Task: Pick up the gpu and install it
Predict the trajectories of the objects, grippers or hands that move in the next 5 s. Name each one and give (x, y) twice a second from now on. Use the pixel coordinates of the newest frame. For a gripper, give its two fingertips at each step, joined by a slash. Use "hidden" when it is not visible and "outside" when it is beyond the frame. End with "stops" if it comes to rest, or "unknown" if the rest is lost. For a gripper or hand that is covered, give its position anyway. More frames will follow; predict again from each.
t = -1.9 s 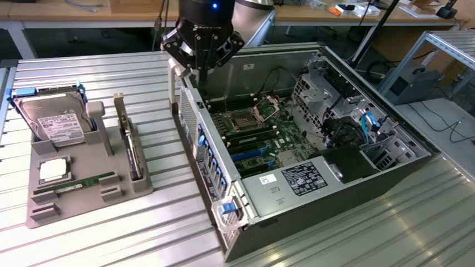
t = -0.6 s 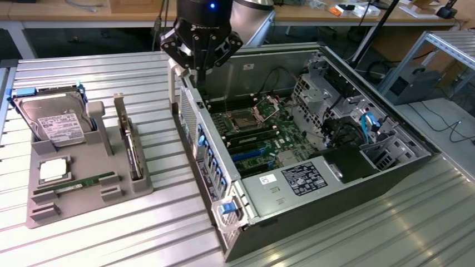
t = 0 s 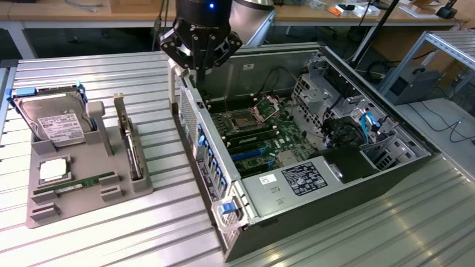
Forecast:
gripper: (199, 83)/(199, 83) (198, 83)/(197, 83) (196, 84)/(195, 84) (194, 84)/(193, 84) (192, 84)/(192, 84) (190, 84)/(190, 84) (187, 85)/(186, 85) (183, 85)/(183, 85) (180, 85)/(179, 85) (177, 86)/(177, 86) (175, 86)/(175, 86)

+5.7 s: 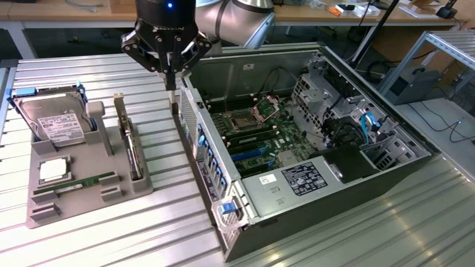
gripper: (170, 86)/(170, 86) (168, 87)/(168, 87) (166, 87)/(166, 87) (164, 87)/(164, 87) (162, 87)/(162, 87) (159, 88)/(158, 88) (154, 88)/(154, 88) (149, 89)/(149, 89) (143, 89)/(143, 90) (137, 90)/(137, 90) (134, 91)/(133, 91)

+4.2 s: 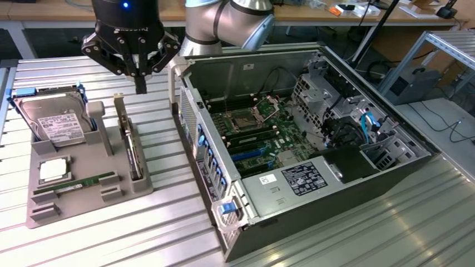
gripper: (140, 90)/(140, 90) (134, 91)/(134, 91) (134, 91)/(133, 91) (134, 91)/(133, 91) (134, 91)/(133, 91) (146, 89)/(120, 91) (146, 89)/(121, 91) (146, 91)/(121, 93) (146, 92)/(121, 94) stops

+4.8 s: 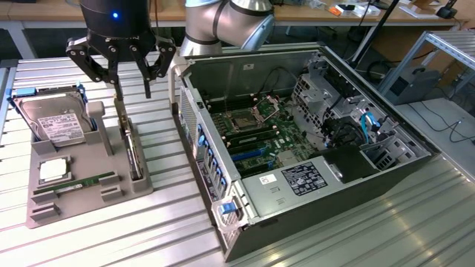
gripper: (147, 94)/(122, 96) (147, 96)/(122, 98) (147, 98)/(123, 100) (147, 100)/(123, 103) (148, 103)/(123, 105) (148, 104)/(124, 107) (148, 106)/(124, 108) (148, 107)/(124, 109) (148, 108)/(125, 110) stops

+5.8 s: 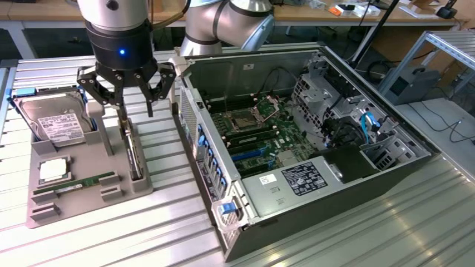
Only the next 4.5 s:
gripper: (149, 113)/(126, 115) (149, 114)/(126, 116) (149, 116)/(126, 118) (149, 117)/(127, 119) (149, 118)/(127, 121) (150, 119)/(127, 122) (150, 121)/(128, 123) stops

